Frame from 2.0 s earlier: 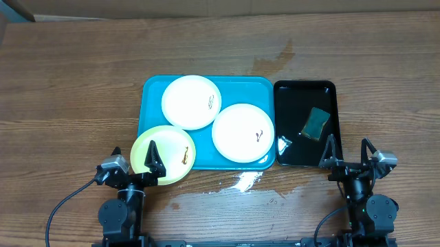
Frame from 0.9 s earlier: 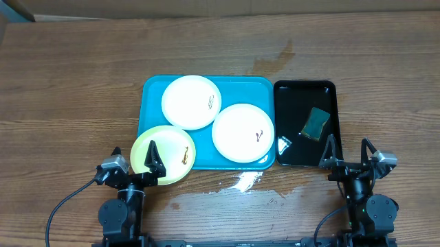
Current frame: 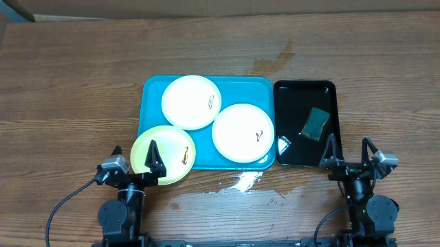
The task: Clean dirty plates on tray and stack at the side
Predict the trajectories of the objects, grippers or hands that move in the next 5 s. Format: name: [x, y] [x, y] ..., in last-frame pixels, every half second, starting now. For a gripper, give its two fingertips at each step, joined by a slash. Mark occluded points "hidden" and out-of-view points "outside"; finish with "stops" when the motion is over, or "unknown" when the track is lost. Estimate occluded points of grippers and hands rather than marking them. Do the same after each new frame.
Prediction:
robot's left gripper: [120, 147]/[153, 142] [119, 140]/[156, 140] [144, 123]/[175, 113] [182, 114]/[207, 112] [205, 124]/[230, 124] [205, 139]/[224, 139] [213, 137]/[223, 136] [213, 137]/[224, 136] [213, 135]/[226, 134] [213, 141]/[214, 141] [205, 143]/[219, 142]
robot's right gripper: [331, 136]/[364, 139] [342, 133]/[377, 139] [331, 117]/[368, 129] [311, 112]/[336, 124] [310, 114]/[334, 126] [308, 115]/[332, 126] [299, 117]/[323, 125] [301, 116]/[325, 124] [304, 118]/[328, 126] [305, 120]/[328, 128] [299, 116]/[322, 122]

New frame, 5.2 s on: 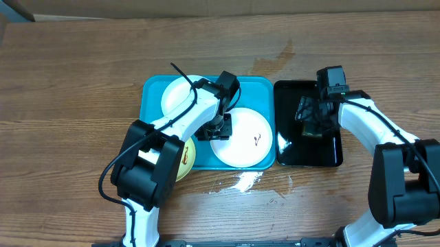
green and yellow sponge: [313, 122] [312, 123] [314, 125] [314, 125] [315, 124] [317, 126] [317, 129] [317, 130] [316, 133] [314, 123] [313, 120]
robot's left gripper: [207, 140]/[220, 139] [209, 138]/[220, 138] [210, 138]/[221, 137] [209, 138]/[221, 137] [209, 137]/[221, 137] [209, 137]/[221, 137] [208, 137]/[221, 136] [209, 135]/[220, 135] [214, 137]/[214, 137] [205, 135]/[205, 135] [195, 132]/[195, 132]
robot's right gripper: [301, 114]/[324, 120] [300, 129]/[321, 134] [308, 132]/[318, 134] [304, 124]/[323, 129] [305, 110]/[323, 115] [312, 117]/[316, 118] [307, 120]/[325, 125] [306, 129]/[326, 134] [311, 135]/[318, 137] [314, 129]/[314, 129] [313, 120]/[314, 120]

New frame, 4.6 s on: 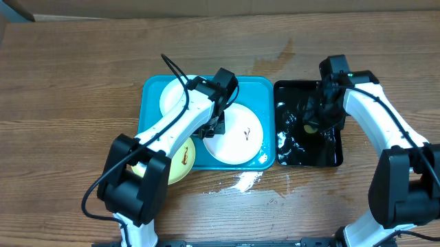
pinkish white plate: [233, 134] [236, 133] [238, 132] [240, 132] [242, 132] [244, 132] [243, 137] stops
green and yellow sponge: [313, 121] [313, 119] [313, 117] [309, 116] [293, 120] [268, 127] [254, 130] [248, 138] [247, 142] stops
robot's left gripper: [202, 134]/[202, 134] [194, 132]/[195, 132] [204, 131]/[204, 131] [210, 131]/[210, 131] [212, 130]/[212, 130] [214, 133]/[215, 133] [212, 140]/[212, 140] stops
robot's right gripper: [312, 126]/[313, 126] [316, 120]/[316, 121] [312, 119]/[313, 120] [311, 124]/[312, 124] [292, 127]/[293, 127] [269, 135]/[270, 135] [259, 140]/[260, 140] [253, 146]/[253, 146] [243, 150]/[260, 141] [248, 155]/[255, 151] [254, 153]/[254, 153]

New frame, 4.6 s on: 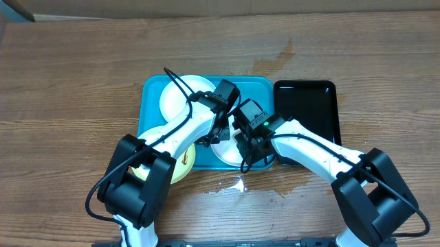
green and yellow sponge: [245, 143] [246, 141] [246, 140] [247, 138] [246, 137] [245, 136] [247, 134] [252, 131] [251, 128] [249, 121] [248, 118]
robot's right gripper: [249, 157]/[255, 153] [255, 152]/[255, 152] [256, 147]/[256, 147] [256, 144]/[256, 144] [255, 141]/[255, 141] [256, 141]/[256, 141] [257, 142]/[257, 142] [261, 140]/[261, 140] [259, 140]/[259, 140] [256, 131]/[256, 131] [255, 125]/[255, 125]

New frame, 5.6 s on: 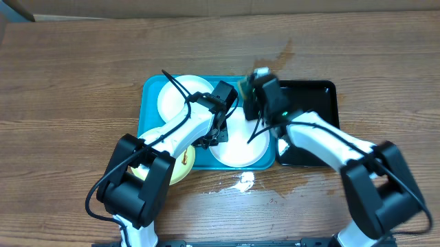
pinkish white plate: [239, 137] [239, 137] [238, 130] [240, 110] [251, 84] [274, 58] [296, 35] [312, 23] [304, 33] [285, 56] [183, 61]
green and yellow sponge: [247, 92] [298, 92] [310, 114] [305, 127] stops
robot's left gripper: [208, 142]/[208, 142] [208, 142]/[208, 142] [208, 138]/[208, 138] [205, 104]/[206, 104] [225, 82]/[225, 82] [246, 68]/[246, 68] [264, 48]/[264, 48] [280, 27]/[280, 27] [279, 32]/[279, 32] [253, 42]/[253, 42] [146, 59]/[146, 59]
robot's right gripper: [253, 99]/[253, 99] [310, 82]/[310, 82] [307, 118]/[320, 122] [299, 122]/[329, 129] [309, 118]/[339, 130] [314, 116]/[343, 131] stops

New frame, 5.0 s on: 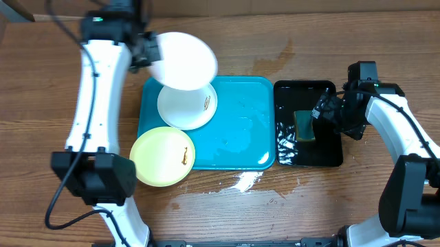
pinkish white plate: [183, 61] [126, 86] [114, 95] [107, 94] stops
robot's left gripper: [146, 59]/[146, 59] [94, 95]/[94, 95] [84, 105]/[84, 105] [75, 103]/[75, 103] [70, 112]/[87, 102] [103, 102]/[117, 94] [157, 79]/[175, 80] [159, 91]/[175, 91] [155, 100]/[167, 100] [155, 106]/[163, 105] [164, 111]/[168, 111]

